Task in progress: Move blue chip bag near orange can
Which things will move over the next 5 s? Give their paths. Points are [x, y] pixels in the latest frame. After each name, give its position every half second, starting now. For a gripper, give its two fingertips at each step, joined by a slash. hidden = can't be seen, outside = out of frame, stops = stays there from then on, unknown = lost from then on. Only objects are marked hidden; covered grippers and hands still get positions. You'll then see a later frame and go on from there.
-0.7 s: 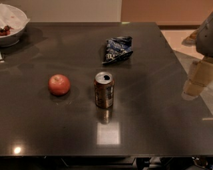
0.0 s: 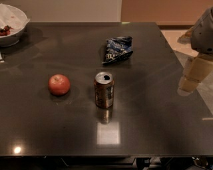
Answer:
blue chip bag: [118, 50] [118, 50] [118, 50] [118, 50] [118, 50] [118, 50] [118, 50] [118, 50] [119, 53] [120, 59] [123, 66]
robot gripper: [183, 94]/[178, 41] [168, 86]/[167, 40] [153, 79]/[155, 38] [139, 72]/[143, 36] [129, 67]/[133, 34] [127, 66]/[130, 37] [126, 60]/[127, 45] [127, 55]/[128, 49] [129, 55]/[130, 52] [132, 59]/[133, 56] [137, 67]/[137, 64]

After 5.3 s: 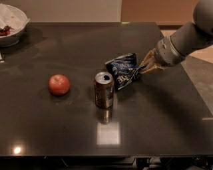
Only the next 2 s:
blue chip bag: [124, 70] [126, 76] [126, 82] [127, 85] [126, 87]
robot gripper: [140, 72]/[139, 69] [143, 77]/[142, 74] [144, 81]/[143, 78] [145, 84]/[143, 81] [144, 86]/[143, 82]

